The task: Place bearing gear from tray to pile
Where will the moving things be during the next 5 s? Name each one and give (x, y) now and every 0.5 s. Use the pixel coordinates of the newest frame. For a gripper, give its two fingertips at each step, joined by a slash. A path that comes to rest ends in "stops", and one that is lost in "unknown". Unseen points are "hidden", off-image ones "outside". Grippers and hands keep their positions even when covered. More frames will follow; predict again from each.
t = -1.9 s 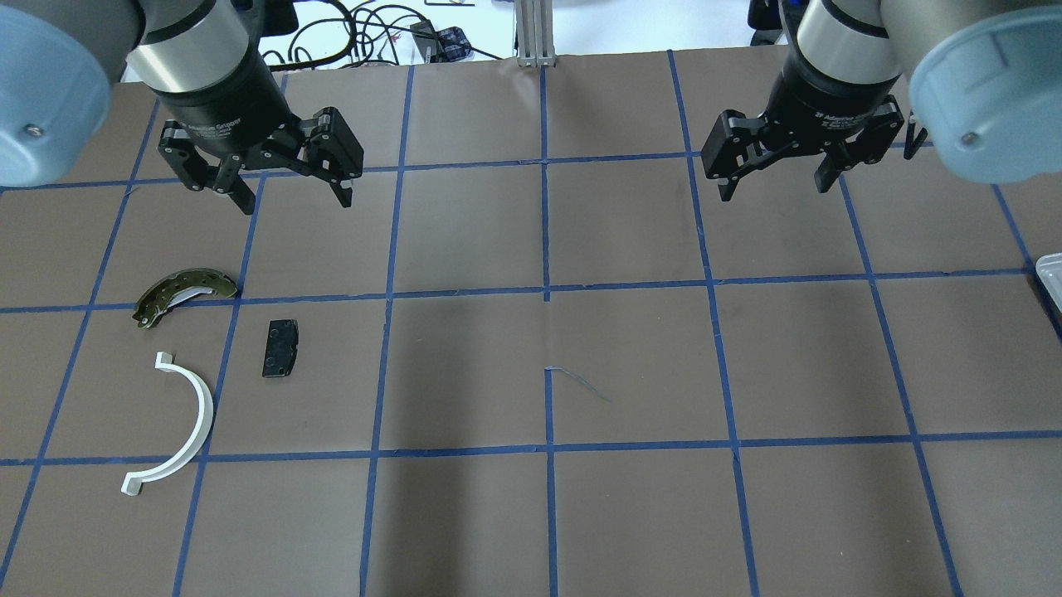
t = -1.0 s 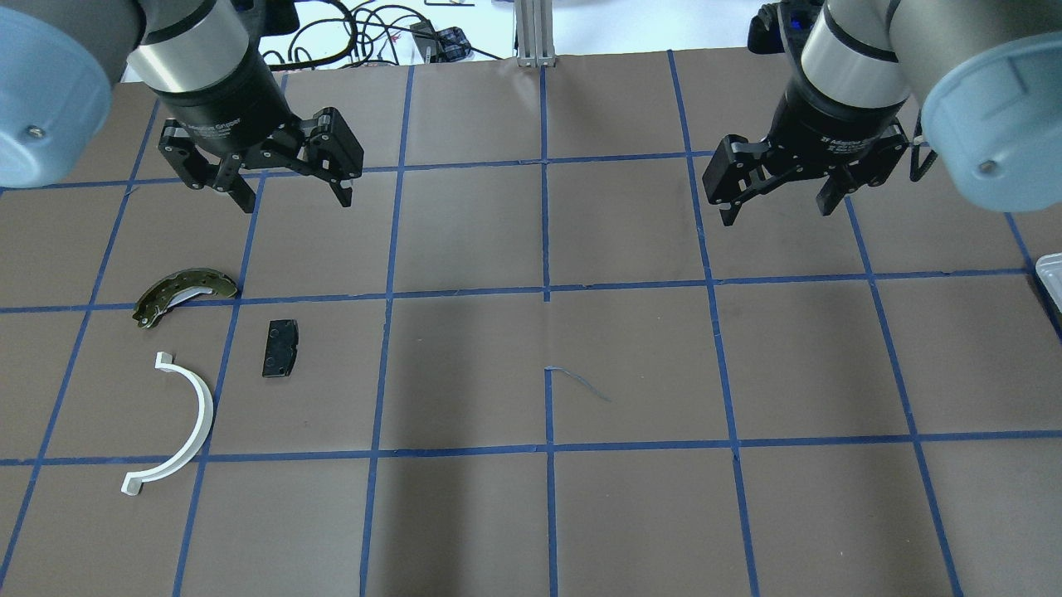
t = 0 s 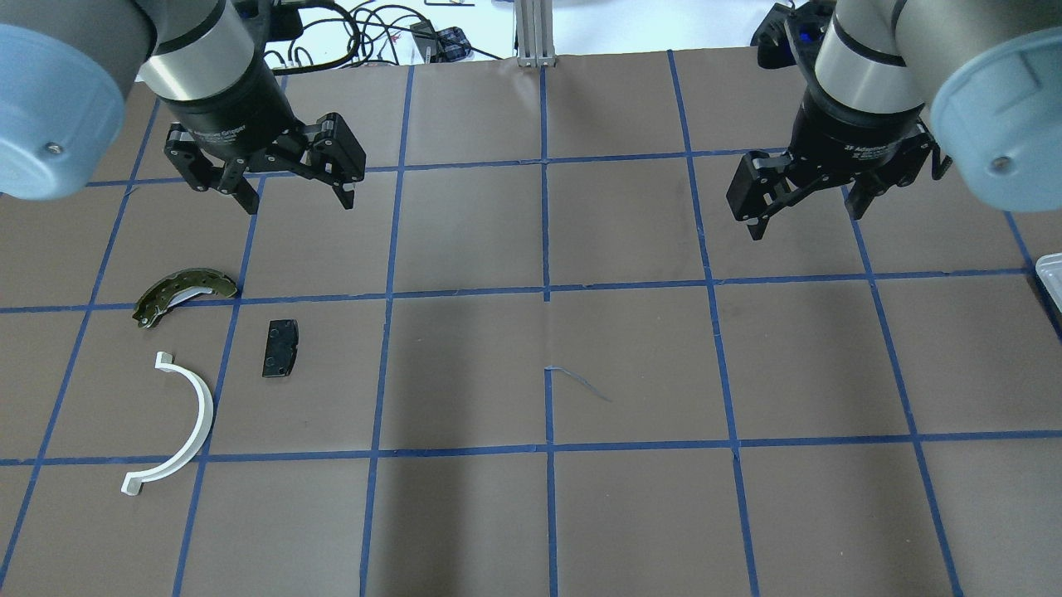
robot's right gripper: (756, 233)/(847, 215) (813, 233)/(904, 215) (968, 230)/(1044, 202) outside outside outside outside outside outside outside outside

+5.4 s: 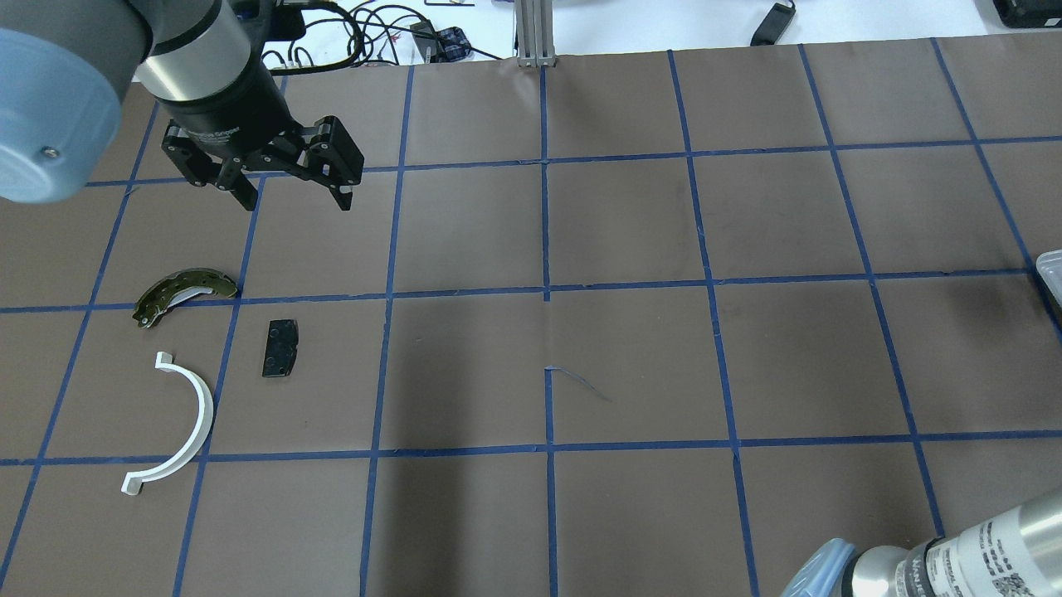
small black bearing gear: hidden (989, 271) (836, 261) (652, 273) (528, 316) (513, 333) stops
robot's left gripper: (259, 204)/(345, 203) (259, 204)/(345, 203) (258, 203)/(345, 203) (258, 203)/(345, 203) (256, 202)/(342, 201) (249, 201)/(334, 198) (277, 217)/(359, 212) (389, 258)/(461, 254) (459, 297)/(523, 298) (483, 316)/(542, 318) (487, 334)/(543, 336)
robot's right gripper: outside (996, 273)/(1004, 262) (836, 256)/(847, 247) (634, 267)/(649, 264) (520, 315)/(535, 315) (516, 307)/(563, 306) (632, 255)/(694, 248) (797, 225)/(858, 213) (971, 237)/(1038, 227) outside outside

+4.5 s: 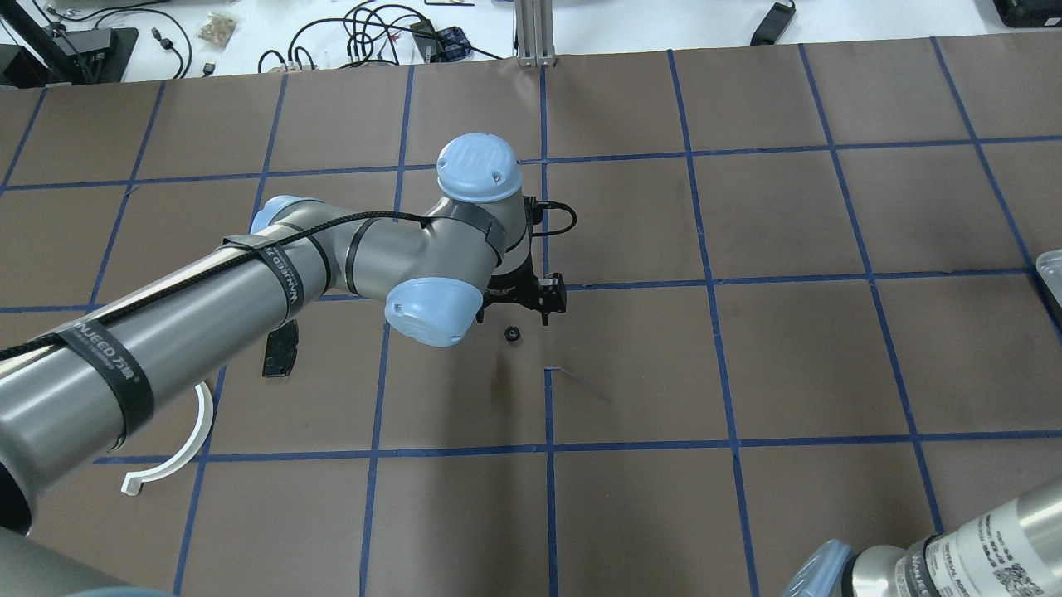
small black bearing gear: (513, 333) (513, 333) (512, 333) (503, 324) (443, 315) (338, 316) (281, 335) (232, 353) (242, 360) stops
small black bearing gear: hidden hidden hidden hidden hidden hidden hidden hidden (928, 203) (789, 204) (676, 237)
robot's left gripper: (483, 318)/(543, 319) (487, 334)/(543, 336) (495, 332)/(537, 333) (506, 326)/(520, 326) (452, 313)/(467, 314) (306, 305)/(322, 306) (220, 333)/(235, 334) (225, 350)/(241, 351) (199, 332)/(255, 334) (202, 280)/(266, 286) (199, 229)/(271, 233)
robot's right gripper: outside outside outside outside outside outside outside (1060, 231)/outside (920, 204)/(939, 204) (787, 204)/(805, 206) (666, 238)/(682, 241)

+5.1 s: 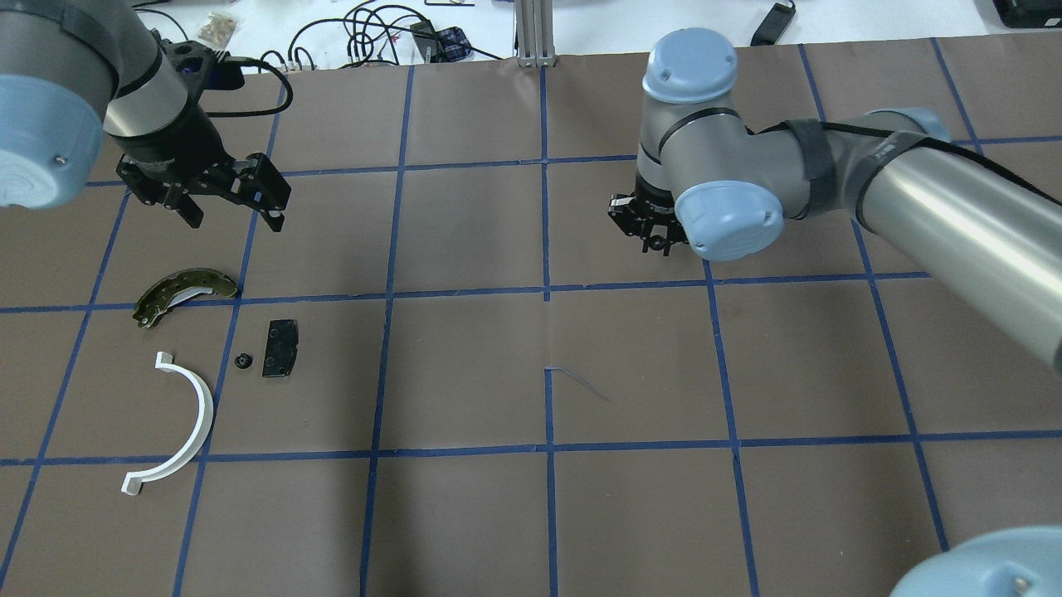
small black bearing gear: (655, 244) (641, 263) (627, 283) (616, 290) (616, 290) (616, 290) (616, 290) (616, 290) (617, 290) (617, 290) hidden
robot's left gripper: (204, 223)/(278, 227) (259, 208)/(342, 210) (270, 217)/(354, 219) (297, 221)/(377, 221) (345, 227)/(420, 224) (493, 250)/(561, 244) (572, 294)/(632, 283) (588, 300)/(640, 290) (599, 296)/(631, 289) (609, 292)/(623, 289) (578, 279)/(593, 277)
robot's right gripper: (651, 246)/(668, 249) (612, 269)/(628, 271) (619, 278)/(635, 280) (628, 256)/(673, 259) (730, 198)/(801, 201) (851, 178)/(936, 176) (905, 142)/(1007, 138) (884, 155)/(983, 154) (845, 161)/(942, 160) (842, 166)/(938, 166) (841, 167)/(938, 168)

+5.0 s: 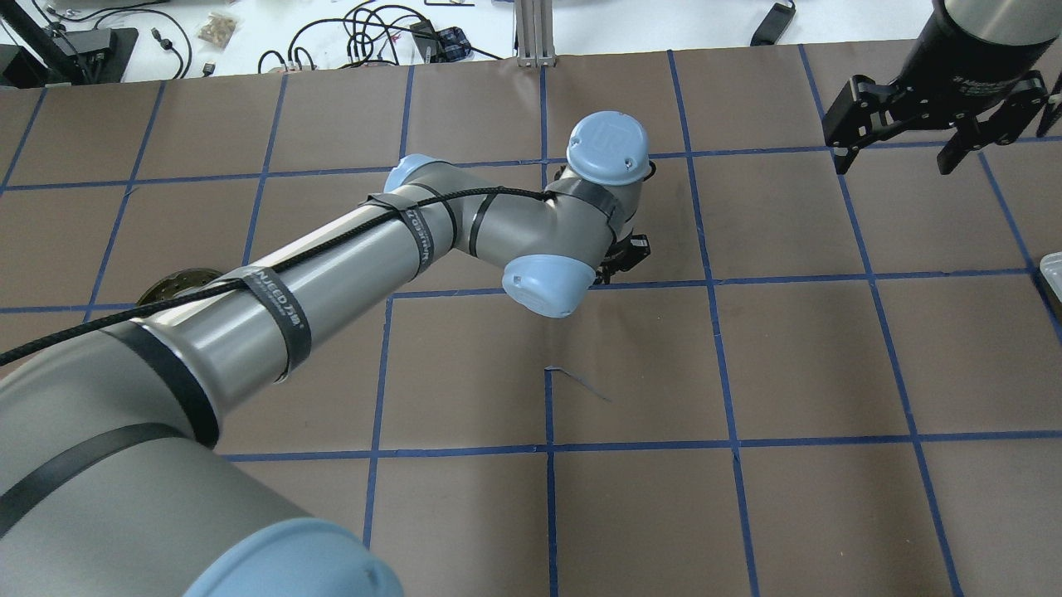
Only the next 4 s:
small black bearing gear: hidden (470, 265) (369, 295) (257, 327) (246, 372) (244, 391) stops
robot's left gripper: (585, 280)/(600, 278) (477, 270)/(493, 269) (337, 291)/(355, 292) (247, 329)/(263, 331) (227, 373)/(241, 375) (236, 396)/(251, 397) (197, 347)/(247, 351) (207, 242)/(279, 243) (258, 191)/(341, 192)
robot's right gripper: (841, 167)/(938, 167) (820, 171)/(916, 177) (786, 180)/(882, 188) (765, 193)/(859, 205) (747, 193)/(840, 202) (744, 191)/(836, 200) stops

